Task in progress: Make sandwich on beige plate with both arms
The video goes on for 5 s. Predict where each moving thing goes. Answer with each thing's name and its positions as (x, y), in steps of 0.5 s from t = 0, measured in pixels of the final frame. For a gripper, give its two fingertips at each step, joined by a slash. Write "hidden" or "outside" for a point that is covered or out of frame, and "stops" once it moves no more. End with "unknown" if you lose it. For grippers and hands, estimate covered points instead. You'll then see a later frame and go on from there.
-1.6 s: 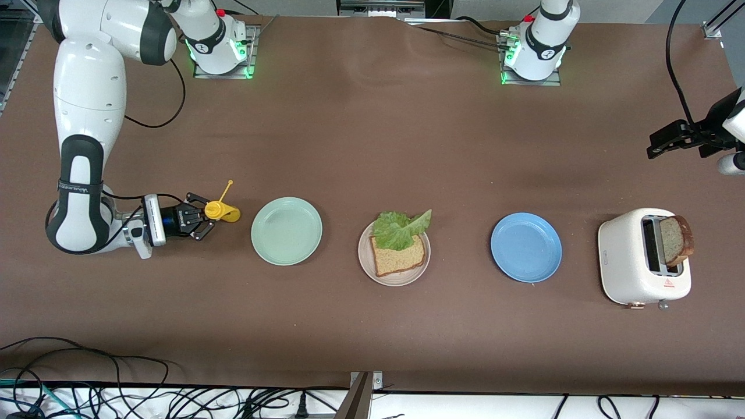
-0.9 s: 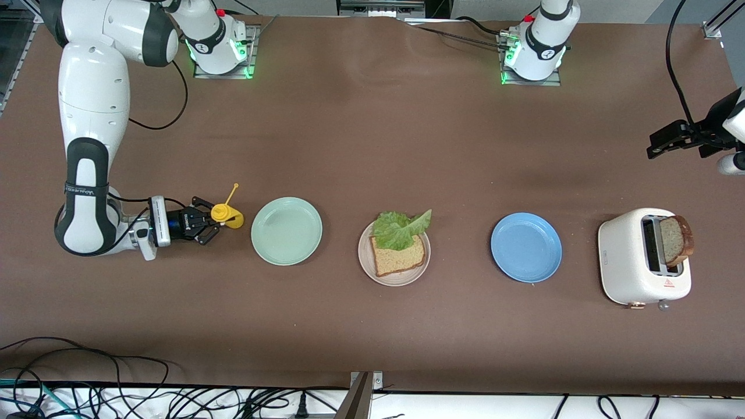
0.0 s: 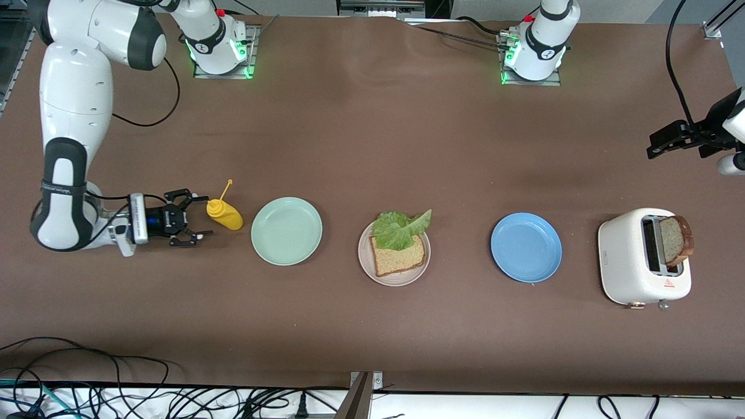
robot's left gripper: (650, 154)/(699, 153) (651, 155)/(699, 153) (655, 160)/(703, 158) (670, 163)/(719, 163) (689, 184)/(738, 186) (681, 224)/(725, 226) (662, 246)/(703, 248) (668, 249)/(689, 250) (681, 252)/(687, 253) (701, 251)/(706, 251) (699, 256)/(703, 256)
robot's right gripper: (212, 230)/(208, 199) (177, 230)/(174, 197) (167, 238)/(164, 206) (168, 241)/(174, 213) (171, 238)/(187, 212) (151, 229)/(174, 203) (148, 220)/(174, 194) (141, 211)/(174, 189) (100, 190)/(141, 174) (73, 165)/(117, 157) (44, 134)/(90, 129)

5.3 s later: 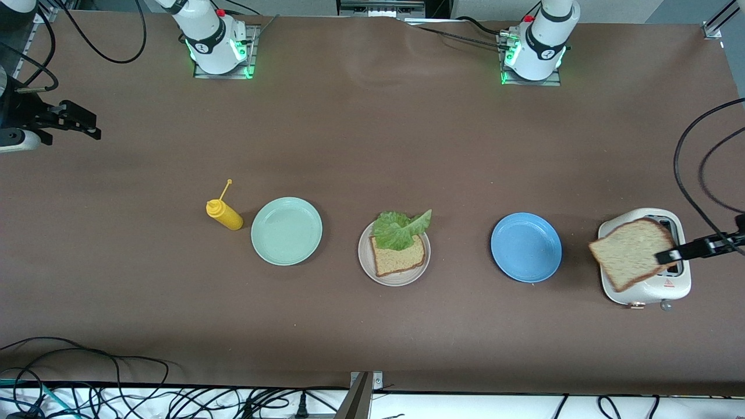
bread slice with brown crust: (634, 253) (554, 249) (489, 238) (441, 241) (408, 246) (399, 251) (399, 254) stops
robot's left gripper: (657, 259)/(658, 259) (577, 257)/(577, 256) (505, 250)/(505, 249) (453, 250)/(454, 249) (416, 256)/(418, 256) (413, 255)/(415, 255) (405, 255)/(407, 255) (417, 269)/(428, 268) (429, 279)/(446, 277) (466, 286)/(490, 284) (515, 285)/(546, 283)

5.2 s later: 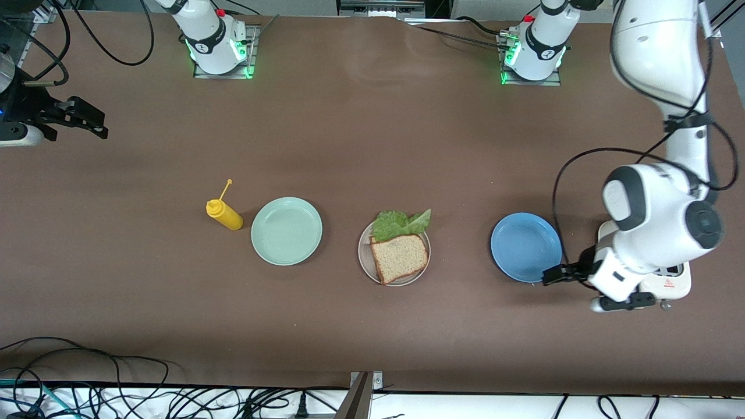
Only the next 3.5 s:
robot's left gripper: (545, 281)/(578, 278) (594, 263)/(630, 259) (605, 233)/(642, 230) (617, 196)/(656, 195) (638, 158)/(681, 159) (648, 124)/(697, 127) (648, 109)/(697, 112) (633, 117)/(681, 121)

